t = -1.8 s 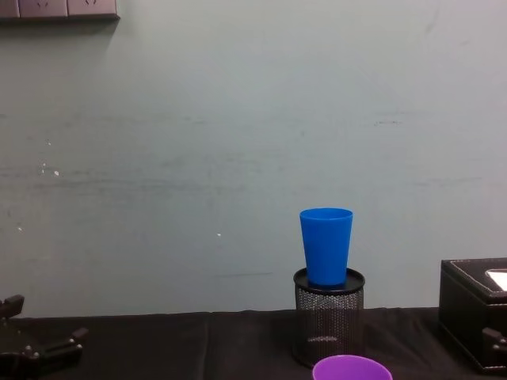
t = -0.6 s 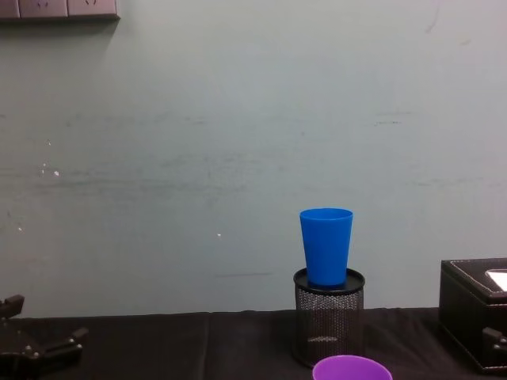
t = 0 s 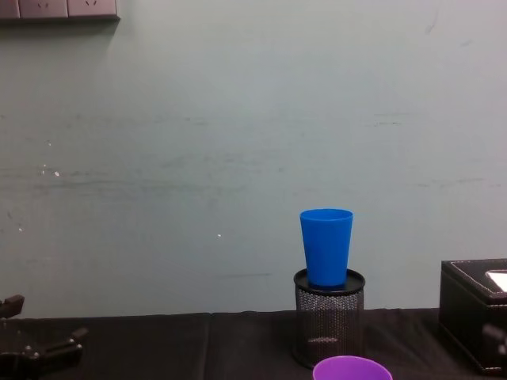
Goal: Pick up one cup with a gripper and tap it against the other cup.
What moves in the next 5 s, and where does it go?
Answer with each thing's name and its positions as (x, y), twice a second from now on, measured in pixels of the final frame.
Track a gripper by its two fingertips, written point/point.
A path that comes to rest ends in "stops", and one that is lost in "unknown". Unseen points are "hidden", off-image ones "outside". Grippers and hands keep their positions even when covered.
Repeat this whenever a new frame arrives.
purple plastic cup: (350, 378) (350, 378) (350, 378) (350, 378) (351, 378) (351, 378) (351, 367) (354, 308) (358, 284) stops
robot's right gripper: (487, 338)/outside outside/(482, 368) outside/(408, 368) outside/(371, 369) outside/(364, 366) outside/(359, 369) (311, 370)/(351, 342) (316, 277)/(356, 255) (319, 265)/(359, 244) stops

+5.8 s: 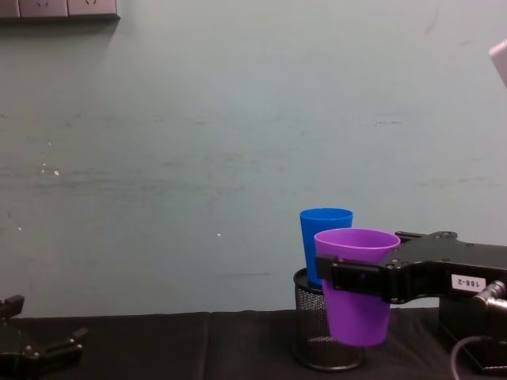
purple plastic cup: (357, 285) (357, 285) (357, 285) (357, 285) (357, 260) (347, 243) (335, 250) (338, 250) (338, 246) (337, 240) (334, 238)
robot's right gripper: (319, 266)/(359, 245) (319, 266)/(359, 245) (319, 266)/(359, 245) (319, 266)/(359, 245) (321, 241)/(359, 222) (315, 222)/(350, 212) (305, 231)/(340, 221) (308, 233)/(341, 220) (311, 229)/(344, 217) (308, 223)/(341, 212) (306, 220)/(340, 210)

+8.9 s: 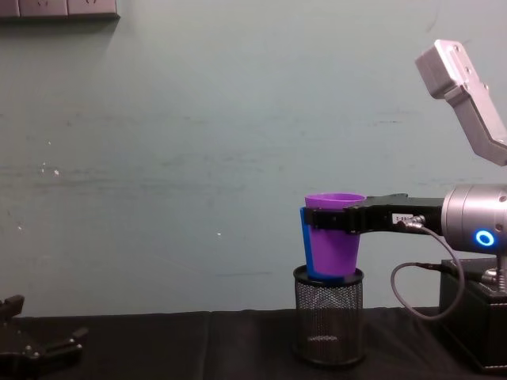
purple plastic cup: (335, 233) (335, 233) (335, 233) (335, 233) (333, 238) (327, 251) (338, 307) (354, 374) (358, 378) stops
robot's right gripper: (307, 216)/(340, 206) (307, 216)/(340, 206) (307, 216)/(340, 206) (307, 216)/(340, 206) (307, 216)/(340, 206) (297, 228)/(332, 216) (304, 291)/(343, 272) (319, 360)/(361, 334) outside/(365, 366) outside/(366, 368) (319, 364)/(379, 330)

